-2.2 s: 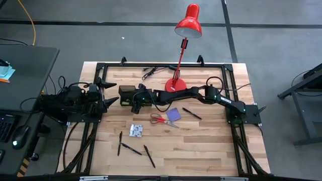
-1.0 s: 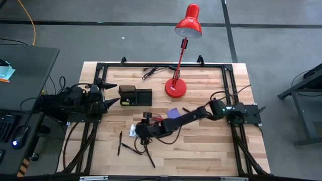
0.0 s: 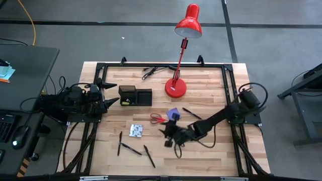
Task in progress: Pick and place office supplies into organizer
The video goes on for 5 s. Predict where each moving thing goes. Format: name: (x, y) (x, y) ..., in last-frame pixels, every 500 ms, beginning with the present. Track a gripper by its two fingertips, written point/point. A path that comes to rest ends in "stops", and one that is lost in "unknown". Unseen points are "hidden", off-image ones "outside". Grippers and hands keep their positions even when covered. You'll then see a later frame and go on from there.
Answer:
red-handled scissors: (162, 120) (162, 120) (162, 120) (162, 120) (162, 120) (162, 120) (162, 120) (162, 120) (161, 121) (157, 118) (150, 114)
robot's right gripper: (158, 128)/(160, 123) (156, 116)/(158, 112) (156, 117)/(157, 113) (155, 117)/(157, 112) (153, 118)/(154, 114) (152, 122)/(153, 117) (153, 120)/(154, 116) (153, 120)/(154, 116) (154, 119)/(154, 117) (150, 118)/(150, 117) (144, 112)/(144, 112)

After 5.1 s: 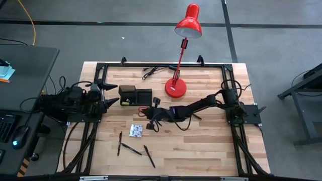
red-handled scissors: (149, 114) (141, 105) (139, 103) (138, 100) (137, 100) (137, 100) (138, 100) (138, 100) (138, 100) (137, 99) (136, 98)
robot's left gripper: (118, 86)/(119, 98) (119, 89)/(120, 100) (123, 93)/(124, 102) (123, 94)/(123, 104) (126, 93)/(127, 102) (131, 95)/(133, 104) (132, 97)/(133, 102) (133, 99)/(133, 101) (133, 99)/(133, 99) (132, 96)/(132, 97) (131, 94)/(131, 95)
robot's right gripper: (142, 112)/(142, 111) (135, 103)/(135, 102) (133, 101)/(134, 100) (132, 98)/(132, 97) (131, 98)/(131, 97) (131, 98)/(131, 97) (132, 99)/(132, 98) (132, 99)/(132, 98) (132, 100)/(132, 98) (135, 99)/(136, 96) (145, 102)/(146, 100)

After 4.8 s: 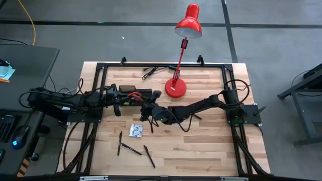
red-handled scissors: (137, 99) (134, 96) (130, 88) (125, 83) (123, 83) (123, 86) (126, 87) (130, 87) stops
robot's left gripper: (132, 95)/(132, 96) (129, 92)/(129, 93) (124, 85)/(125, 85) (117, 78)/(118, 78) (118, 80)/(119, 80) (120, 83)/(120, 84) (120, 84)/(121, 85) (121, 84)/(125, 88) (129, 101)/(128, 108) stops
robot's right gripper: (138, 100)/(140, 97) (148, 111)/(149, 108) (157, 117)/(159, 114) (159, 117)/(161, 114) (159, 116)/(161, 114) (159, 116)/(161, 114) (159, 116)/(161, 114) (159, 116)/(160, 114) (160, 122)/(161, 119) (159, 136)/(160, 133) (187, 121)/(188, 118)

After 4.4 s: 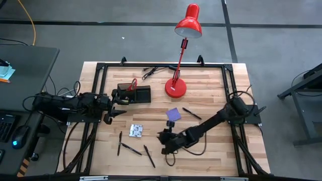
black pen: (192, 113) (192, 113) (192, 113) (192, 113) (192, 113) (192, 114) (192, 114) (192, 113) (188, 113) (178, 114) (168, 114)
robot's right gripper: (157, 136)/(157, 133) (183, 123)/(185, 120) (195, 114)/(196, 112) (196, 116)/(197, 114) (196, 117)/(197, 115) (195, 119)/(196, 117) (194, 117)/(195, 115) (192, 116)/(194, 114) (192, 116)/(193, 114) (187, 116)/(188, 116) (174, 116)/(174, 116)

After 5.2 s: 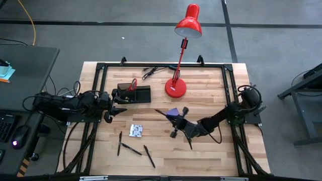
black pen: (165, 115) (155, 111) (145, 107) (137, 104) (135, 103) (135, 103) (136, 104) (137, 105) (138, 104) (140, 102) (132, 94)
robot's left gripper: (129, 103)/(127, 109) (129, 101)/(128, 107) (129, 100)/(129, 106) (129, 100)/(129, 105) (129, 99)/(129, 105) (130, 99)/(130, 104) (133, 100)/(133, 105) (133, 103)/(133, 104) (133, 103)/(133, 104) (133, 100)/(133, 101) (130, 94)/(130, 95)
robot's right gripper: (166, 116)/(167, 116) (156, 110)/(157, 109) (147, 110)/(148, 109) (142, 106)/(142, 105) (141, 106)/(141, 105) (141, 106)/(141, 105) (141, 107)/(141, 106) (141, 107)/(141, 107) (141, 109)/(141, 107) (147, 115)/(148, 112) (154, 119)/(155, 117)

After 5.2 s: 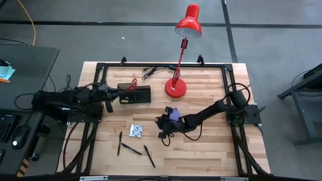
robot's left gripper: (123, 90)/(123, 91) (116, 85)/(116, 86) (116, 86)/(117, 87) (117, 84)/(118, 84) (122, 83)/(123, 84) (128, 84)/(128, 85) (127, 83)/(129, 86) (125, 74)/(131, 81) (117, 84)/(118, 90) (118, 96)/(115, 103) (122, 97)/(119, 104)
robot's right gripper: (155, 121)/(155, 118) (155, 123)/(156, 120) (155, 123)/(156, 120) (155, 124)/(156, 121) (155, 124)/(156, 121) (155, 125)/(156, 122) (155, 125)/(156, 123) (155, 125)/(156, 123) (159, 124)/(160, 121) (165, 120)/(171, 113) (171, 115)/(178, 107)

